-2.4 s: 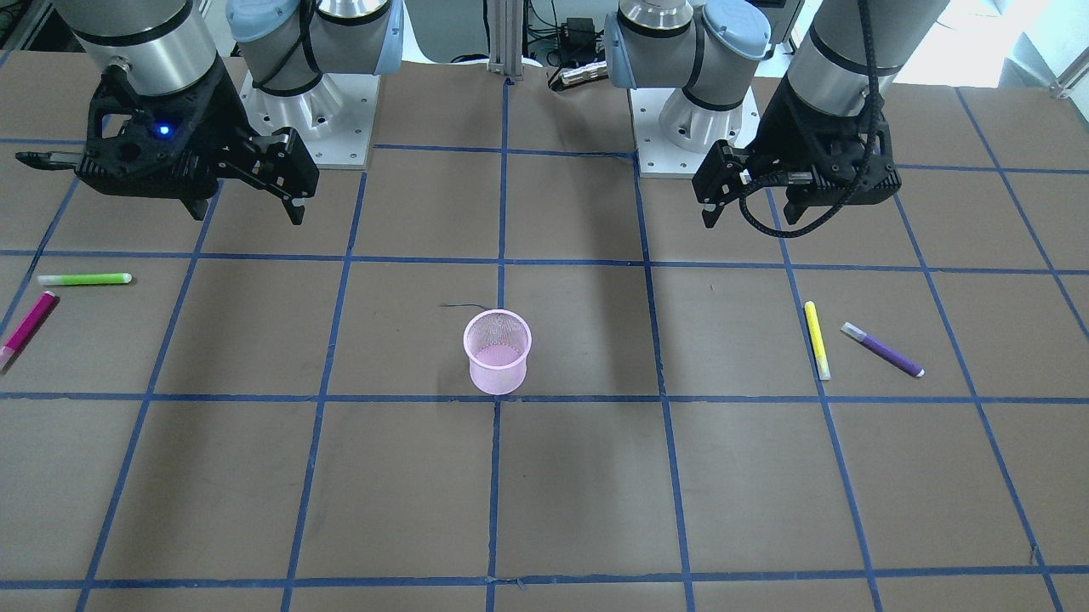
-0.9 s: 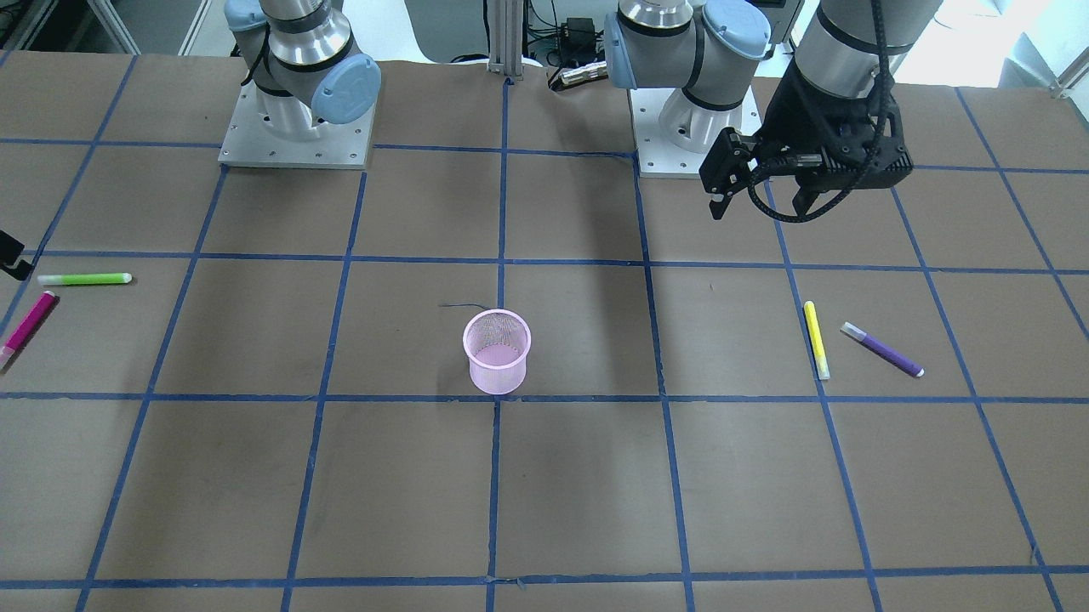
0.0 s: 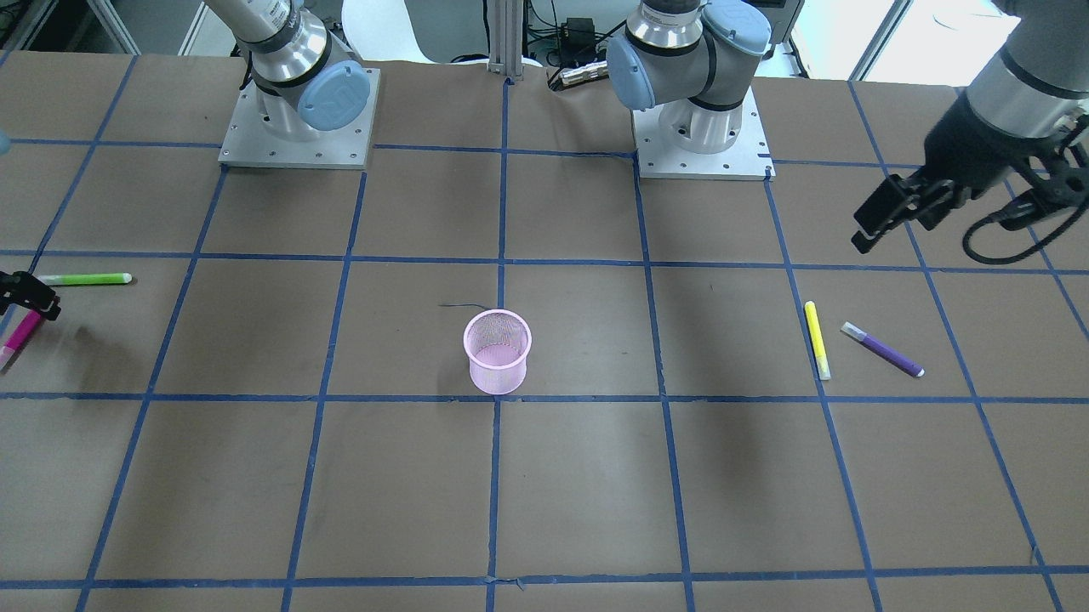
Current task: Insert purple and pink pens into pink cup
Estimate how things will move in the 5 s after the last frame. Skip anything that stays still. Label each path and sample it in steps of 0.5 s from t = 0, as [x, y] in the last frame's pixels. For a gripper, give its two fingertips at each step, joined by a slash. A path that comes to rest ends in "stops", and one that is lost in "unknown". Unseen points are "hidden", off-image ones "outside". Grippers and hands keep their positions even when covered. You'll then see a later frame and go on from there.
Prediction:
pink pen: [25, 332] [27, 333] [29, 335] [56, 339] [134, 345] [213, 351] [376, 301] [482, 274] [506, 289] [513, 302] [513, 314]
purple pen: [883, 350] [883, 350] [883, 350] [883, 350] [883, 350] [883, 350] [884, 351] [900, 352] [927, 353] [924, 359] [907, 367]
robot's left gripper: [917, 227]/[856, 248] [979, 256]/[936, 285] [989, 302]/[954, 333] [961, 339]/[934, 373] [932, 357]/[909, 389] [919, 363]/[900, 390] [908, 373]/[900, 384] [925, 375]/[920, 381] [966, 380]/[960, 387] [972, 388]/[963, 394] [946, 401]/[935, 407]
robot's right gripper: [54, 313]/[6, 307] [61, 303]/[30, 299] [58, 303]/[37, 300] [50, 298]/[40, 296] [40, 295]/[29, 294] [193, 329]/[183, 327] [417, 272]/[409, 267] [548, 210]/[542, 204] [552, 250]/[547, 241] [542, 285]/[538, 275] [547, 295]/[543, 285]

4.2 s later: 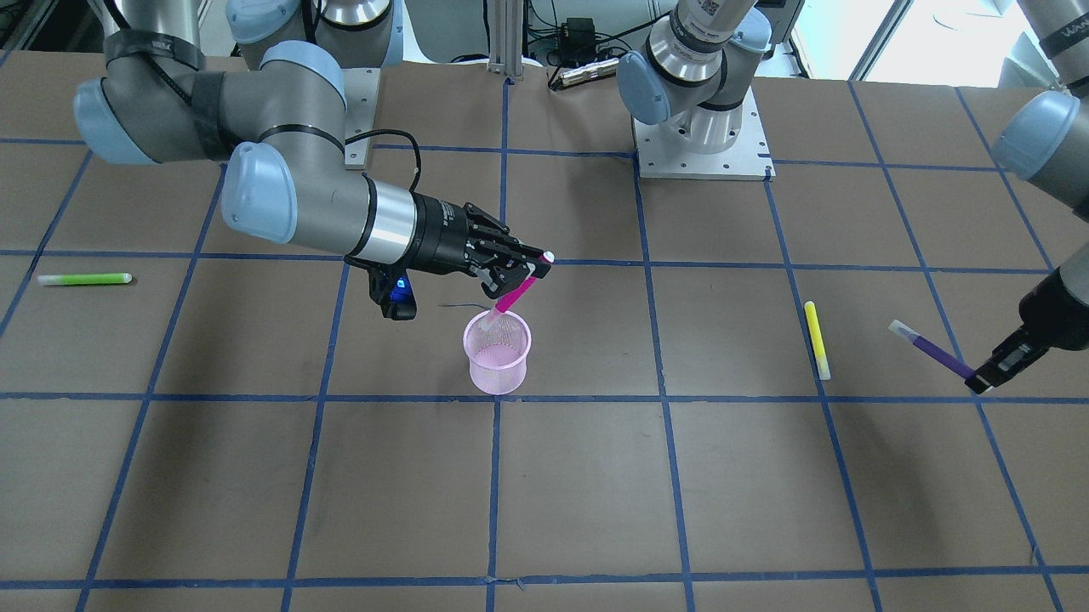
pink pen: [514, 294] [513, 306] [512, 318] [509, 332] [504, 347] stops
purple pen: [936, 354] [919, 361] [902, 369] [879, 380] [853, 394] [730, 380] [604, 365] [562, 353] [536, 341] [512, 334] [501, 348]
robot's left gripper: [976, 383]/[969, 389] [964, 393]/[954, 399] [938, 402]/[927, 408] [924, 410]/[913, 417] [899, 423]/[887, 429] [761, 428]/[748, 435] [625, 394]/[612, 402] [551, 365]/[538, 372] [534, 354]/[522, 361] [536, 350]/[523, 358] [552, 329]/[492, 358]
robot's right gripper: [546, 266]/[542, 257] [545, 288]/[541, 278] [545, 299]/[541, 289] [529, 321]/[522, 301] [484, 375]/[471, 323] [349, 405]/[321, 360] [192, 315]/[127, 280] [214, 279]/[128, 260] [246, 282]/[158, 276] stops

